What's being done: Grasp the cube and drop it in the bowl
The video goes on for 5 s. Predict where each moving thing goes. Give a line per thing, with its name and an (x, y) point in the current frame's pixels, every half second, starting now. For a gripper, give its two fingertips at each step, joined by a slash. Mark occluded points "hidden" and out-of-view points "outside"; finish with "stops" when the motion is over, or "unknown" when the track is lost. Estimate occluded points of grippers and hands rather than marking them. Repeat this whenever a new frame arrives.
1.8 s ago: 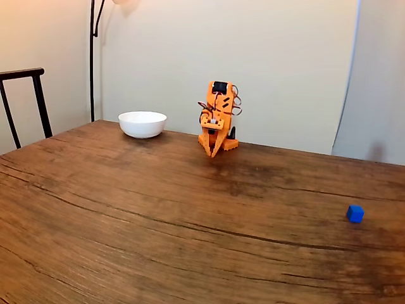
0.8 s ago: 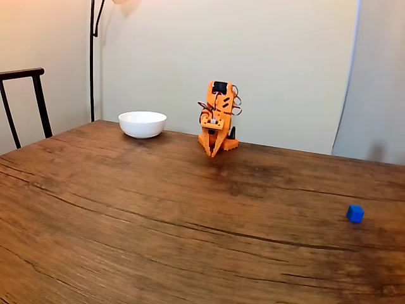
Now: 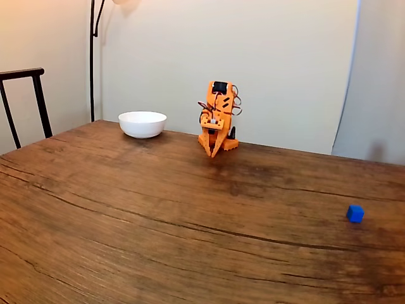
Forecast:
gripper: (211, 151)/(211, 151) (212, 152)/(212, 152) (232, 146)/(232, 146) (259, 122)/(259, 122) (268, 103)/(267, 103) (296, 115)/(296, 115) (317, 143)/(316, 143) (339, 146)/(339, 146) (365, 166)/(365, 166) (374, 182)/(360, 191) (381, 184)/(362, 199)

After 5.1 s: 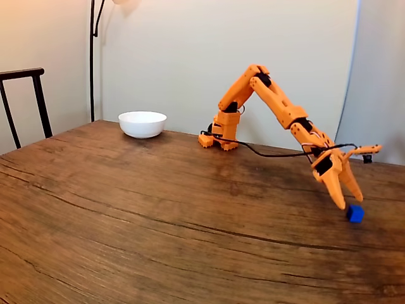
blue cube: (355, 214) (355, 214) (355, 214) (355, 213) (354, 209) (353, 205) (350, 195) (323, 158) (272, 123) (226, 102) (188, 89)
gripper: (381, 184)/(363, 200) (380, 199)/(365, 214) (382, 201)/(371, 213) (382, 203)/(376, 209) (382, 203)/(376, 209) (380, 205)/(373, 211) (378, 184)/(368, 190) (352, 151)/(339, 156) (295, 113)/(278, 116) (223, 100)/(208, 102) (160, 77)/(158, 81)

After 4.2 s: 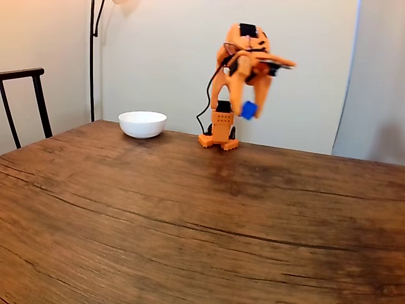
blue cube: (249, 110) (210, 97) (172, 84) (148, 75) (156, 92) (147, 108) hidden hidden hidden hidden hidden
gripper: (268, 106)/(251, 108) (189, 84)/(179, 87) (147, 75)/(149, 80) (136, 71)/(143, 77) (144, 90)/(152, 94) (136, 106)/(144, 109) (131, 107)/(145, 112) (132, 102)/(147, 107) (125, 92)/(133, 95) (139, 83)/(143, 86) (194, 86)/(187, 87)

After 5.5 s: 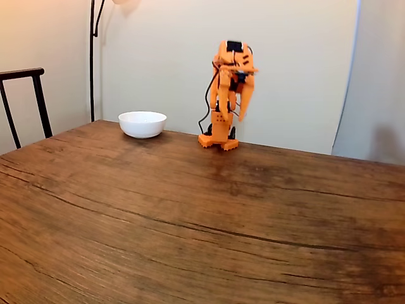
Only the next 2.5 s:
gripper: (243, 110)/(233, 110) (250, 116)/(249, 116) (233, 111)/(233, 111) (221, 131)/(220, 131) (217, 143)/(216, 143) (216, 152)/(216, 152)

